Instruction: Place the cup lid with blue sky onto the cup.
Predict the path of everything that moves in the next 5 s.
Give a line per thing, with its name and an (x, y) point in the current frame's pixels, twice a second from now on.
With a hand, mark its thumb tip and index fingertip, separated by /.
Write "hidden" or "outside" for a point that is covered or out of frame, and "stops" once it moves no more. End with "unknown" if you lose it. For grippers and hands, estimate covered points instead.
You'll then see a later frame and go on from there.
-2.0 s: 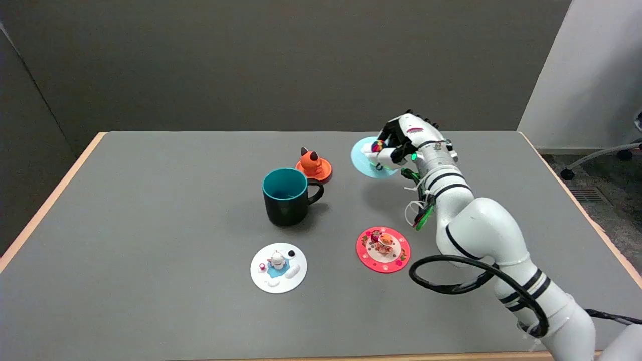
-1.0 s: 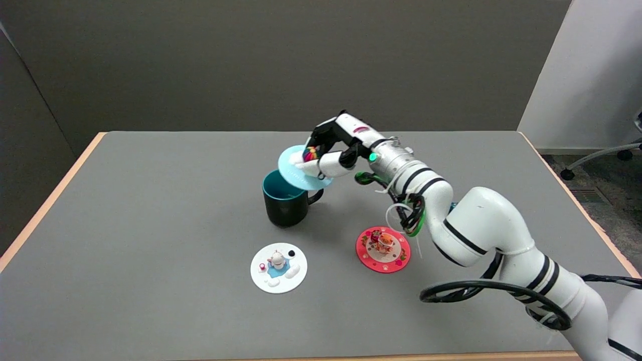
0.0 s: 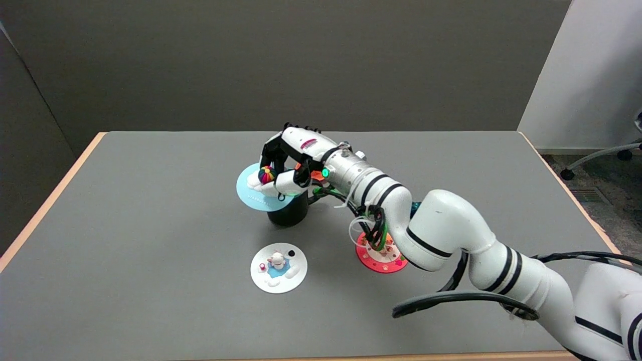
light blue lid with rainbow knob: (266, 187) (274, 181) (282, 175) (290, 169) (288, 170) (284, 175) (284, 181) (284, 183) (283, 182) (281, 183) (279, 187)
white five-fingered robot hand: (263, 187)/(263, 169) (270, 181)/(271, 164) (277, 175)/(278, 158) (284, 169)/(286, 152) (282, 169)/(284, 153) (278, 175)/(279, 157) (278, 181)/(279, 164) (278, 182)/(279, 165) stops

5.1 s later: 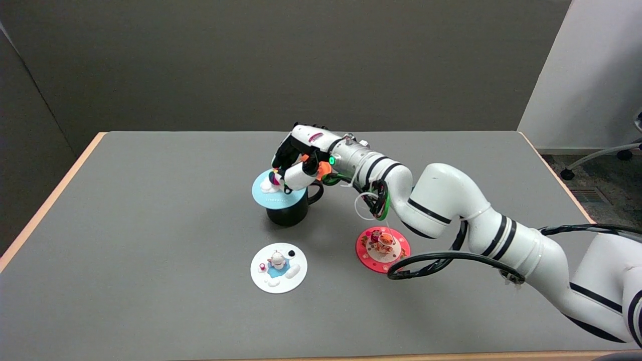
white five-fingered robot hand: (280, 178)/(274, 167) (279, 176)/(274, 163) (275, 176)/(270, 153) (278, 182)/(272, 155) (281, 187)/(274, 157) (283, 188)/(277, 162) (282, 184)/(282, 167) (280, 183)/(285, 167) (281, 183)/(284, 167) (283, 183)/(281, 166) (282, 183)/(277, 165)

